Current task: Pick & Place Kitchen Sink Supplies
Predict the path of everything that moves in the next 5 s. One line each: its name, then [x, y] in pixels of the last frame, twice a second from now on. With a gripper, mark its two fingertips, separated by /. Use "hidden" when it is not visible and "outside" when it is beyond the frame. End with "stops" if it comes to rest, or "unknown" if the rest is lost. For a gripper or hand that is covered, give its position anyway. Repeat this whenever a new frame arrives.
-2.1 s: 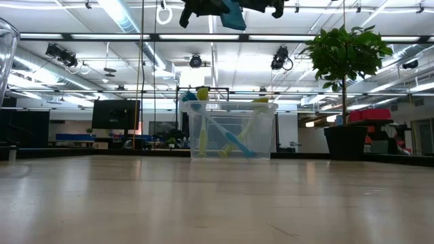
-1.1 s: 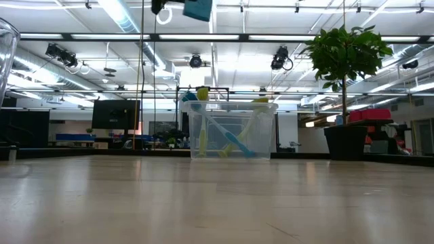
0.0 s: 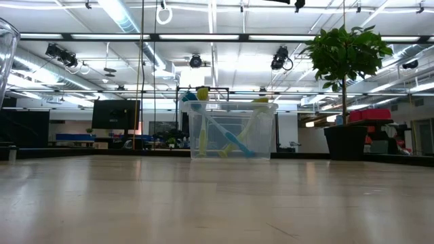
robot's left gripper: outside outside outside outside outside [36, 64]/outside [134, 48]/[121, 35] [188, 29]/[188, 19] [200, 20]/[200, 19] [200, 39]/[200, 39] [185, 35]/[185, 35]
robot's right gripper: outside outside outside/[258, 0] outside/[258, 2] outside/[258, 2] outside/[258, 2] [250, 1]/[255, 11] [257, 20]/[259, 29] [256, 36]/[256, 40] [257, 57]/[257, 57] [257, 53]/[257, 53]

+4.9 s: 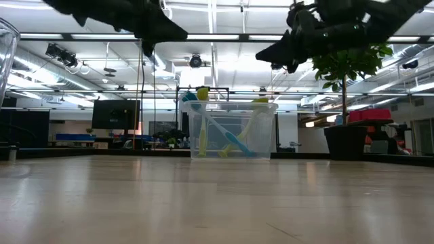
robot's left gripper: [188, 36]/[188, 36] [178, 47]/[178, 47] [176, 51]/[176, 51] [176, 52]/[176, 51] [176, 52]/[176, 51] [176, 53]/[176, 52] [165, 23]/[165, 21] [147, 4]/[147, 2] [138, 3]/[137, 2] [128, 20]/[128, 19] [119, 32]/[118, 31]

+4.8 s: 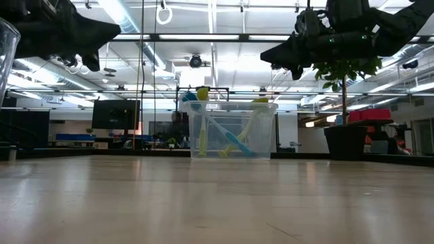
robot's left gripper: [122, 30]/[121, 28] [116, 38]/[116, 37] [114, 49]/[113, 48] [114, 61]/[113, 60] stops
robot's right gripper: [260, 55]/[260, 56] [260, 55]/[260, 56] [260, 55]/[260, 56] [260, 55]/[260, 56] [260, 55]/[260, 56] [260, 55]/[260, 56] [282, 10]/[282, 12] outside [336, 5]/[334, 7] [344, 9]/[342, 11] [342, 34]/[340, 36]

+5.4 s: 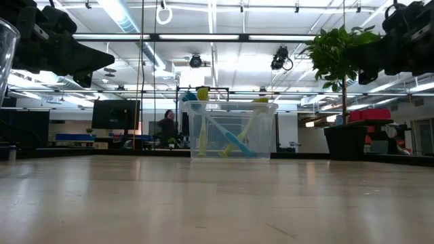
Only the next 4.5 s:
robot's right gripper: [342, 53]/[340, 54] [340, 62]/[339, 63] stops

